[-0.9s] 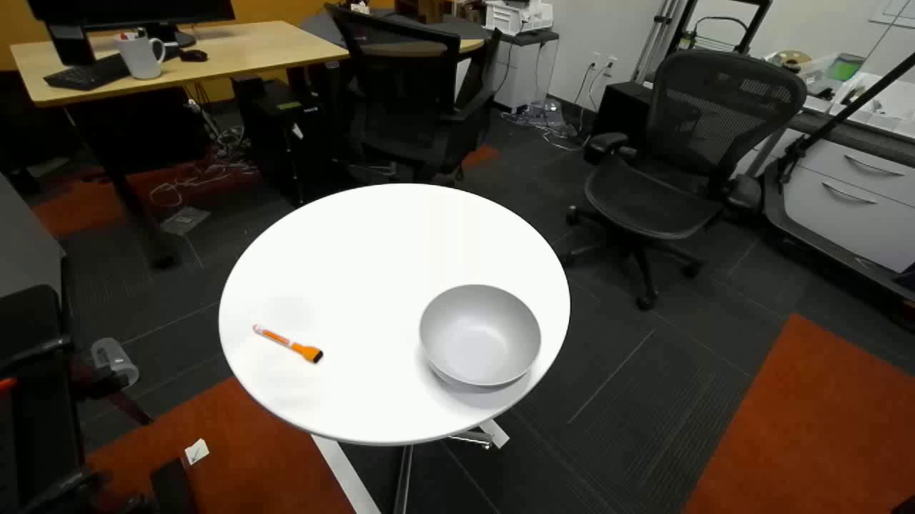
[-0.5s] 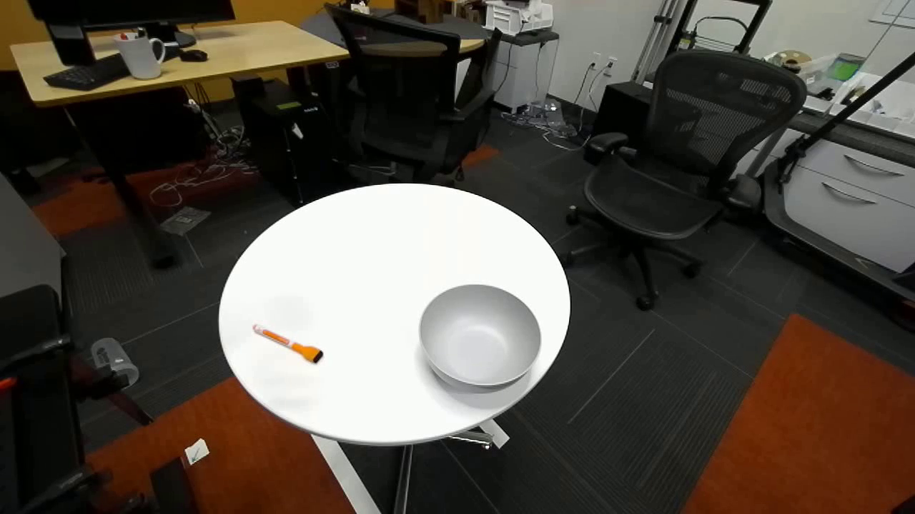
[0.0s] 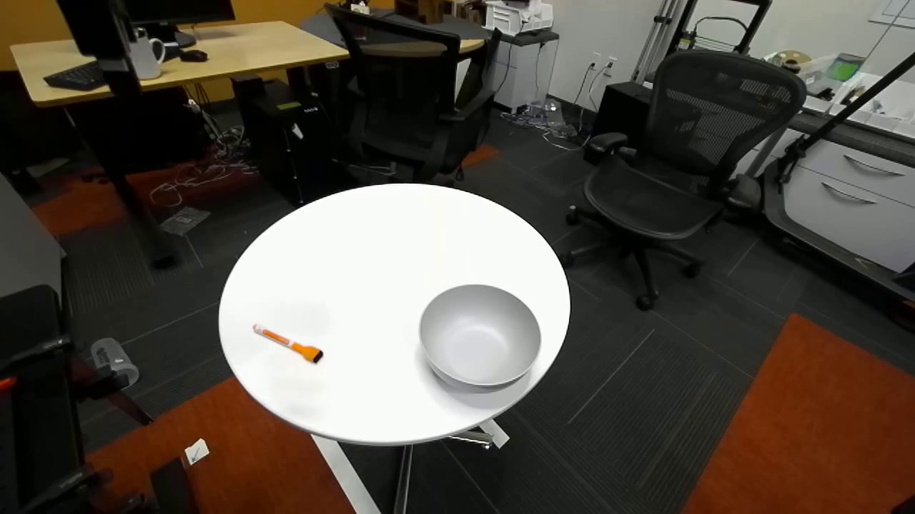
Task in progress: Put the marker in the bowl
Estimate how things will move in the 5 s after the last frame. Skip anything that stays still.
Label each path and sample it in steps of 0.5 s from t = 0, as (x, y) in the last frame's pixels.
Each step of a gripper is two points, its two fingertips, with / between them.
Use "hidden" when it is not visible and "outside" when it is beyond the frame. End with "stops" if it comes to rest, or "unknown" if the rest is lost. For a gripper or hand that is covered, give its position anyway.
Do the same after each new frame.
orange marker: (289, 344) (289, 344) (289, 344) (289, 344) (289, 344) (289, 344) (289, 344) (289, 343) (301, 333) (328, 306) (356, 221)
gripper: (135, 90)/(128, 41) (205, 189)/(226, 141) (223, 250)/(266, 205) (238, 287)/(291, 248) (234, 316)/(293, 283) (250, 329)/(308, 298) (266, 338)/(319, 308) (274, 346)/(319, 322) (299, 336)/(314, 328) (329, 310)/(334, 306) (356, 226)/(359, 222)

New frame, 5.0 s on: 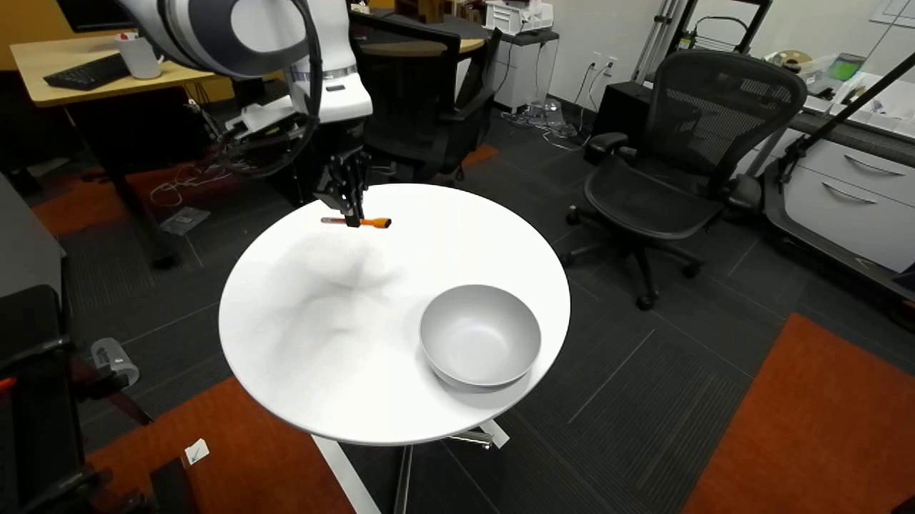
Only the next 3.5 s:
orange marker: (356, 221) (343, 184) (343, 180) (359, 179) (360, 186) (354, 208) stops
gripper: (356, 226)/(359, 222) (345, 186)/(347, 183) (346, 181)/(346, 179) (362, 181)/(360, 179) (361, 185)/(360, 182) (355, 193)/(350, 184) (358, 191)/(343, 164) (342, 169)/(324, 137)

